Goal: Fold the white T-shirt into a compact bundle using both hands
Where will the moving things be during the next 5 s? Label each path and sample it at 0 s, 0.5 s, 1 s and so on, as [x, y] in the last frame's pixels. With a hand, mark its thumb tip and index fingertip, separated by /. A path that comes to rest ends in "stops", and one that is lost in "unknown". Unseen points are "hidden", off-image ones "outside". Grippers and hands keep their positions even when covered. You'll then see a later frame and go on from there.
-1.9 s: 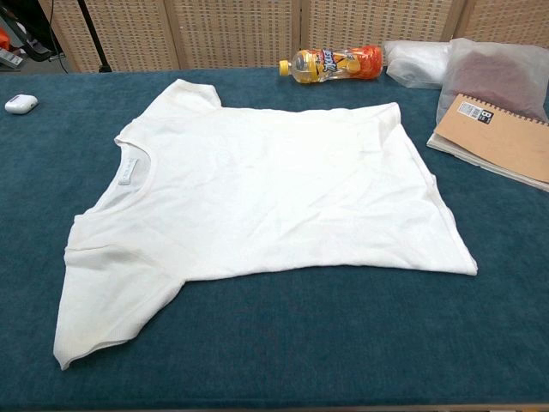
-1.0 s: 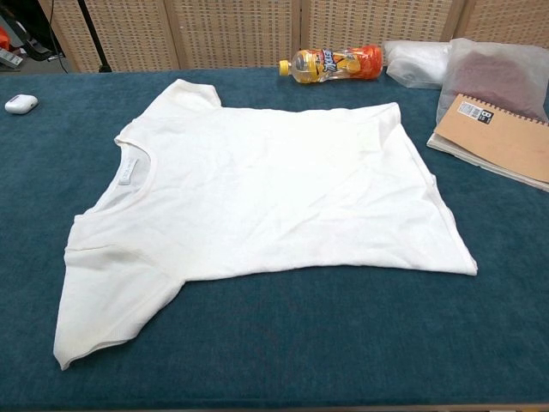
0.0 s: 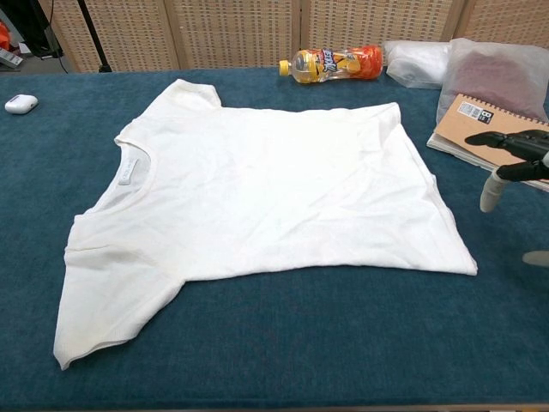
white T-shirt: [253, 197] [253, 197] [253, 197] [252, 197] [252, 197] [252, 197] [252, 197] [252, 196] [252, 196] [251, 196] [244, 206]
left robot hand: outside outside outside outside outside [9, 315]/[61, 252] [27, 346]/[75, 293] [52, 348]/[87, 315] [69, 336]/[90, 327] [66, 325]/[78, 328] [23, 338]/[34, 333]
right robot hand: [525, 257]/[486, 209] [493, 269]/[456, 223] [466, 270]/[432, 225] [451, 246]/[434, 229] [444, 238]/[432, 232] [446, 234]/[435, 230] [448, 231]/[437, 226] [449, 229]/[438, 225] [451, 227]/[439, 222] [451, 230]/[438, 224] [450, 252]/[436, 247]

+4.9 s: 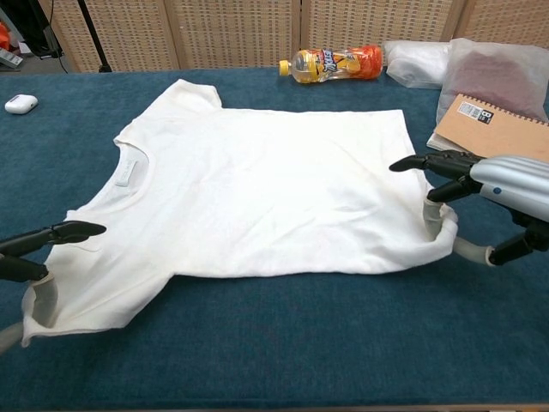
white T-shirt: [246, 199] [235, 232] [237, 241] [243, 199] [256, 175] [259, 170] stops
left robot hand: [27, 326]/[41, 323] [5, 383]/[7, 376] [0, 336]/[3, 331] [63, 154]/[73, 149] [118, 99]/[127, 95] [131, 104]/[140, 100] [138, 99]/[146, 95] [136, 92]/[144, 87] [130, 88]/[138, 82] [131, 98]/[136, 77] [140, 98]/[142, 42]
right robot hand: [448, 241]/[435, 236] [457, 293]/[438, 293] [464, 274]/[447, 272] [459, 177]/[445, 174] [450, 148]/[438, 144] [440, 144]/[431, 139] [454, 153]/[431, 89] outside outside outside outside

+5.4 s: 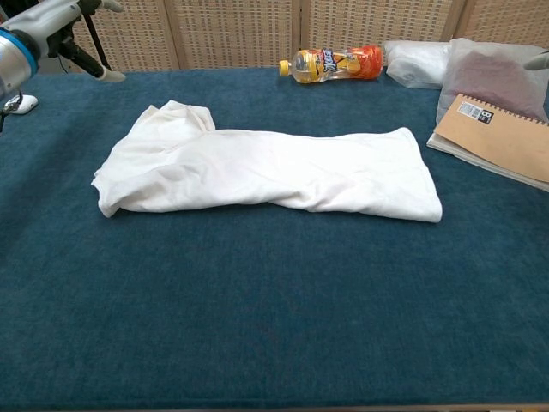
white T-shirt: [257, 169] [257, 169] [257, 169] [257, 169] [257, 169] [261, 170] [285, 173] [358, 193] [399, 205] [413, 211] [390, 208]
left robot hand: [123, 77]/[121, 9] [8, 95]/[11, 11] outside outside outside outside outside outside outside outside outside
right robot hand: [547, 146]/[526, 65] [514, 196]/[443, 112] [468, 227]/[400, 167] [437, 222]/[390, 180] [427, 215]/[395, 191] [440, 211]/[431, 197] [491, 203]/[481, 192] [547, 215]/[547, 204] [547, 217]/[547, 207] [547, 192]/[547, 181] [496, 161]/[493, 150]

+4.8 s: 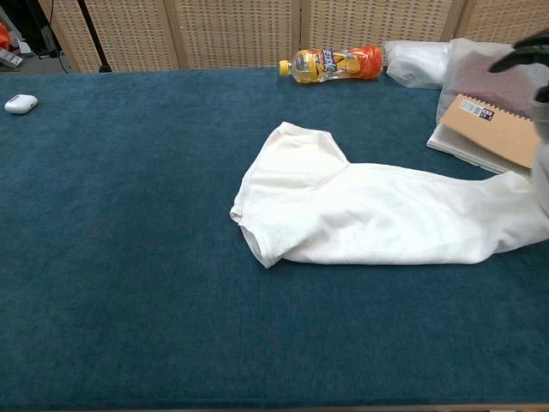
white T-shirt: [403, 210] [371, 205] [348, 204] [338, 205] stops
right robot hand: [547, 155]/[547, 143] [417, 169]/[410, 160] [321, 192]/[312, 183] [284, 218]/[275, 209] [273, 227]/[255, 221] [260, 194]/[190, 112] [304, 159]/[256, 105] [338, 170]/[311, 147] [333, 178]/[318, 164] [331, 179]/[327, 167] [329, 176]/[328, 167]

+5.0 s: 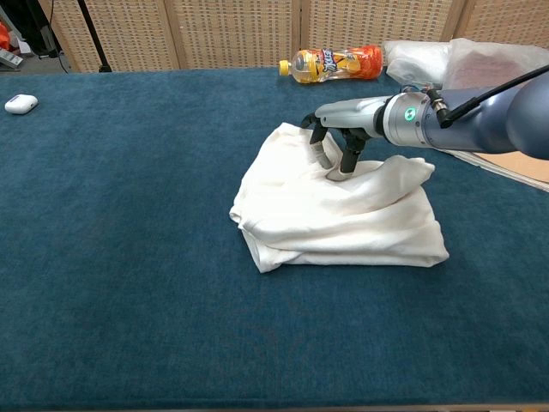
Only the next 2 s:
right robot hand: [329, 176]/[328, 167] [314, 148]/[311, 140] [287, 140]/[284, 131] [278, 156]/[275, 148] [270, 160]/[245, 114]

